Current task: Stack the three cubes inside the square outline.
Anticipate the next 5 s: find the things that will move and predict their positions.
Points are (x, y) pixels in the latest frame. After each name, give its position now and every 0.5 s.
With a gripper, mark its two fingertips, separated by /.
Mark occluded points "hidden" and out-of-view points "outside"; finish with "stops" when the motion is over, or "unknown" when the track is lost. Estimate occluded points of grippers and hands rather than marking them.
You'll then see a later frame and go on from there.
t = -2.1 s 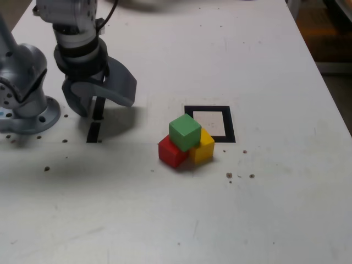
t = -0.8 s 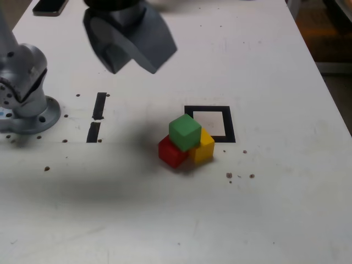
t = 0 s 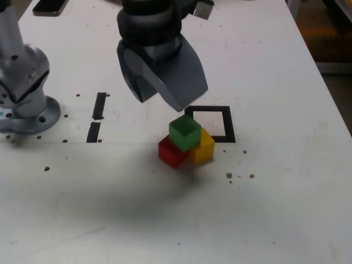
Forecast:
green cube: (185, 133) (185, 133) (185, 133) (184, 132) (180, 132) (176, 98) (176, 74) (178, 66) (169, 70) (164, 77) (164, 78)
gripper: (198, 126)/(157, 98) (198, 145)/(159, 116) (202, 152)/(164, 124) (186, 144)/(166, 131) (176, 137)/(176, 136) (165, 99)/(165, 99) (180, 76)/(179, 76) (186, 74)/(181, 74) (182, 80)/(159, 80) (189, 84)/(151, 84) (186, 69)/(144, 72)

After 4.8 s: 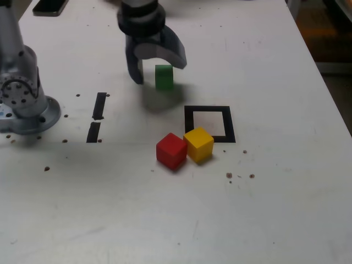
gripper: (185, 74)/(144, 77) (189, 82)/(145, 78) (169, 120)/(129, 102) (165, 150)/(126, 123) (173, 172)/(132, 145) (170, 185)/(134, 153) (169, 191)/(136, 156) (169, 185)/(144, 160) (163, 170)/(155, 162) (144, 149)/(136, 143) (169, 115)/(160, 112)

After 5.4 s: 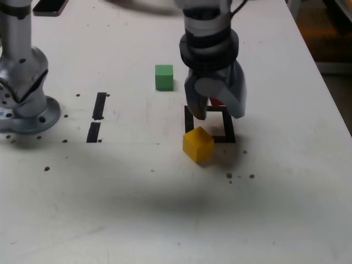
red cube: (221, 92) (227, 95) (218, 108) (216, 110) (212, 107) (207, 105) (207, 111) (206, 116) stops
yellow cube: (199, 145) (199, 145) (197, 149) (194, 157) (193, 163) stops
gripper: (222, 112)/(212, 112) (229, 112)/(220, 112) (221, 128)/(212, 127) (210, 148)/(200, 146) (210, 121)/(200, 120) (210, 126)/(196, 125) (224, 135)/(192, 132) (235, 136)/(192, 132) (220, 107)/(170, 101) (225, 123)/(170, 115) (217, 148)/(163, 138)

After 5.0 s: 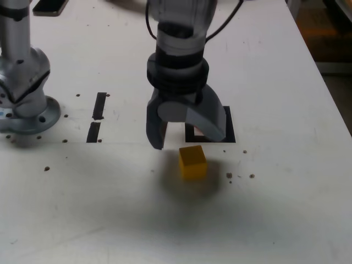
yellow cube: (193, 163) (193, 163) (193, 163) (170, 118) (167, 87) (188, 84) (196, 92) (200, 98) (204, 104) stops
gripper: (217, 148)/(163, 138) (223, 174)/(172, 163) (188, 167)/(177, 165) (166, 140)/(160, 139) (165, 81)/(159, 80) (194, 92)/(183, 88) (207, 98)/(197, 95) (221, 110)/(198, 102) (235, 116)/(197, 103) (231, 86)/(187, 75) (195, 59)/(148, 52)

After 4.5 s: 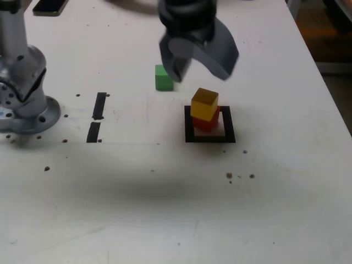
green cube: (164, 78) (164, 78) (164, 78) (164, 78) (163, 77) (159, 66) (170, 56) (190, 61) (199, 78) (200, 85) (202, 88)
gripper: (231, 86)/(187, 75) (195, 59)/(148, 52) (190, 65)/(149, 60) (184, 78)/(150, 71) (163, 85)/(146, 81) (154, 82)/(150, 81) (162, 53)/(157, 52) (194, 77)/(187, 75) (207, 89)/(194, 86) (220, 101)/(194, 94) (230, 107)/(188, 95)

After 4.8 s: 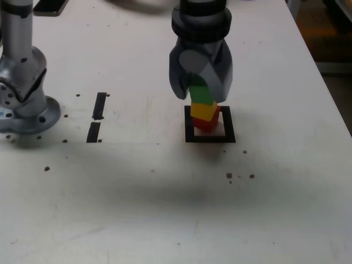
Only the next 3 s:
gripper: (228, 104)/(194, 95) (232, 100)/(186, 88) (183, 62)/(133, 52) (152, 91)/(104, 80) (147, 109)/(100, 100) (150, 114)/(103, 106) (162, 119)/(116, 111)

